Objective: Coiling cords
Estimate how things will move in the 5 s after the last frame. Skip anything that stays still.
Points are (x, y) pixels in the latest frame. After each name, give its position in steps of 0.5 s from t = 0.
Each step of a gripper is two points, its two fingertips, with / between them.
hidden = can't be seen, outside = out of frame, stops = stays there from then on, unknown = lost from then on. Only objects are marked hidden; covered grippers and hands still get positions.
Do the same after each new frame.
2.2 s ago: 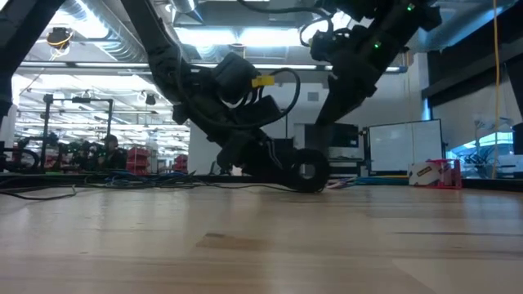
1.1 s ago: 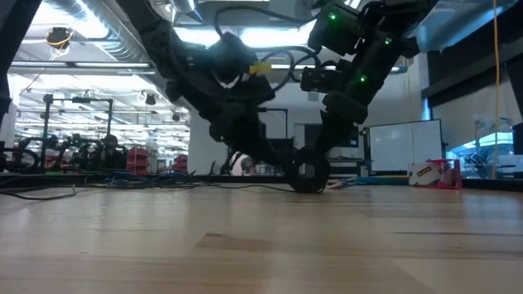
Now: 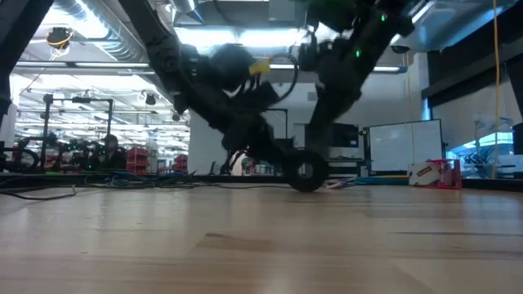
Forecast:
black cord spool: (306, 171) (295, 170) (297, 170) (296, 170) (296, 170) (296, 170) (295, 170) (284, 170) stops
thin black cord: (260, 186) (253, 187) (253, 187) (253, 187) (253, 187) (253, 187) (253, 187) (247, 187) stops
robot's left gripper: (289, 174)/(289, 174) (280, 183)/(279, 184) (281, 182)/(281, 182) (279, 183)/(279, 184) (273, 147)/(273, 148) (295, 159)/(295, 161) (287, 167)/(287, 168) (267, 186)/(267, 186) stops
robot's right gripper: (310, 138)/(311, 138) (309, 127)/(310, 126) (300, 153)/(301, 153) (301, 160)/(301, 160) (302, 160)/(302, 160) (302, 161)/(302, 161) (304, 158)/(305, 158) (315, 119)/(315, 120) (295, 138)/(296, 137) (293, 154)/(294, 153) (291, 161)/(291, 161)

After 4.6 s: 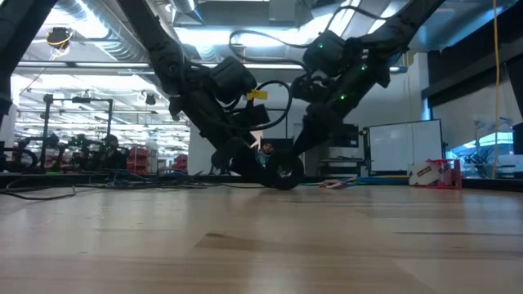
black cord spool: (284, 170) (284, 170) (282, 170) (282, 170) (295, 170) (333, 171) (335, 171) (336, 171) (337, 171) (313, 170) (311, 171)
thin black cord: (247, 187) (247, 187) (247, 187) (247, 187) (255, 187) (274, 187) (275, 187) (276, 187) (275, 185) (275, 185) (281, 185)
robot's left gripper: (268, 185)/(268, 186) (268, 185)/(268, 185) (245, 167)/(243, 169) (245, 172)/(244, 175) (237, 195)/(236, 198) (230, 200)/(229, 201) (245, 176)/(245, 177) (247, 185)/(245, 189) (231, 188)/(231, 188) (189, 178)/(189, 178) (195, 180)/(195, 180)
robot's right gripper: (291, 155)/(291, 155) (291, 161)/(291, 161) (294, 163)/(294, 163) (293, 163)/(293, 163) (310, 169)/(310, 169) (347, 166)/(347, 166) (352, 166)/(352, 166) (350, 166)/(350, 166) (354, 167)/(354, 167) (369, 161)/(369, 161) (353, 157)/(353, 157)

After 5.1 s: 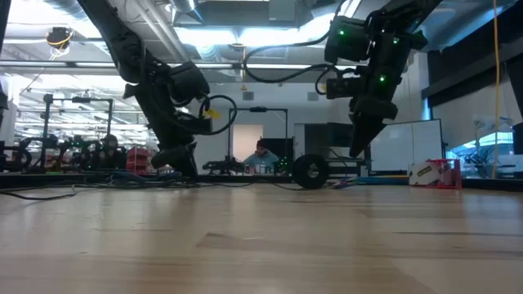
black cord spool: (311, 171) (311, 171) (311, 171) (311, 171) (311, 171) (310, 171) (303, 164) (282, 143) (255, 112) (253, 110) (255, 101)
thin black cord: (282, 185) (282, 185) (282, 185) (282, 185) (282, 185) (282, 185) (281, 184) (278, 182) (275, 176) (274, 175) (273, 171)
robot's left gripper: (195, 180)/(195, 180) (197, 176)/(196, 181) (212, 127)/(213, 130) (209, 138)/(206, 135) (218, 129)/(216, 125) (218, 129)/(216, 125) (219, 128)/(217, 124) (219, 128)/(217, 123) (236, 101)/(235, 97) (244, 96)/(243, 94) (245, 96)/(245, 96)
robot's right gripper: (352, 157)/(352, 156) (340, 153)/(339, 149) (339, 152)/(337, 148) (333, 155)/(332, 149) (307, 133)/(309, 131) (310, 156)/(309, 155) (310, 161)/(310, 161) (288, 131)/(288, 131) (263, 98)/(263, 98) (260, 93)/(260, 93) (259, 90)/(259, 90)

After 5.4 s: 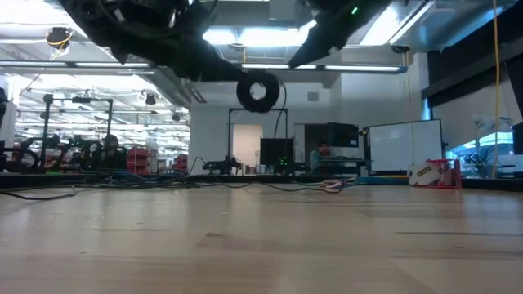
black cord spool: (257, 91) (255, 56) (251, 64) (251, 64) (252, 60) (253, 58) (253, 60) (253, 61) (254, 56) (255, 48) (254, 48)
thin black cord: (273, 167) (285, 156) (286, 157) (286, 157) (283, 156) (282, 155) (282, 155) (283, 154) (283, 152) (281, 149) (274, 135)
robot's left gripper: (249, 81)/(249, 81) (240, 54)/(240, 54) (239, 56)/(239, 56) (239, 56)/(239, 56) (240, 54)/(240, 54) (241, 51)/(241, 51) (241, 52)/(241, 52) (241, 54)/(241, 54) (241, 54)/(241, 54) (242, 44)/(242, 44) (240, 45)/(240, 45)
robot's right gripper: (284, 69)/(285, 68) (312, 93)/(318, 91) (271, 92)/(280, 94) (268, 99)/(275, 100) (263, 107)/(264, 107) (248, 114)/(251, 115) (244, 119)/(252, 120) (261, 92)/(269, 92) (264, 106)/(268, 106) (255, 96)/(256, 96) (229, 65)/(230, 66)

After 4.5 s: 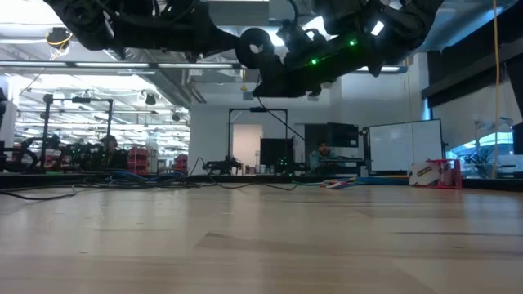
black cord spool: (255, 48) (254, 48) (250, 64) (250, 68) (249, 73) (249, 73) (249, 72) (249, 72) (254, 51) (251, 22) (255, 30)
thin black cord: (281, 149) (274, 135) (281, 135) (286, 144) (279, 154) (282, 154) (283, 154) (283, 154) (285, 146) (286, 134) (286, 130)
robot's left gripper: (242, 44)/(242, 44) (240, 45)/(240, 45) (238, 59)/(238, 59) (237, 68)/(237, 68) (238, 64)/(238, 64) (238, 63)/(238, 63) (238, 63)/(238, 63) (238, 63)/(238, 63) (244, 41)/(244, 41) (239, 21)/(239, 21) (240, 23)/(240, 23)
robot's right gripper: (255, 96)/(256, 96) (229, 65)/(230, 66) (228, 56)/(229, 56) (263, 29)/(263, 29) (297, 53)/(297, 53) (282, 130)/(287, 127) (273, 129)/(279, 130) (270, 136)/(272, 136) (264, 112)/(264, 111) (275, 116)/(275, 116) (241, 85)/(241, 85)

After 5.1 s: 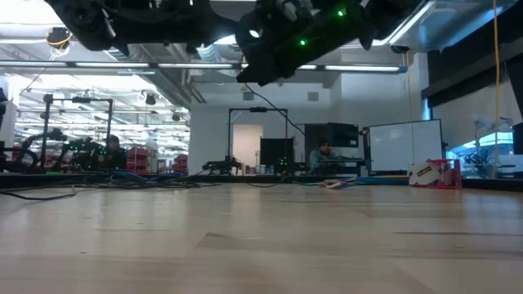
black cord spool: (256, 33) (255, 39) (254, 30) (250, 14) (247, 20) (250, 52) (246, 90) (240, 121) (241, 117) (248, 88) (252, 68)
thin black cord: (286, 130) (299, 129) (302, 126) (297, 121) (292, 120) (295, 127) (300, 142) (298, 163) (292, 164) (282, 152) (277, 144)
robot's left gripper: (241, 28)/(241, 28) (244, 27)/(244, 27) (244, 30)/(244, 30) (238, 3)/(238, 3) (235, 1)/(235, 1) (245, 32)/(245, 32) (242, 82)/(242, 82) (241, 109)/(241, 109) (244, 110)/(244, 110) (245, 101)/(244, 101) (249, 32)/(249, 32)
robot's right gripper: (240, 80)/(240, 80) (258, 108)/(259, 107) (288, 98)/(288, 97) (272, 103)/(272, 103) (251, 83)/(251, 82) (241, 91)/(241, 91) (283, 123)/(283, 123) (285, 162)/(288, 160) (312, 157)/(315, 158) (303, 114)/(304, 111) (271, 61)/(273, 61)

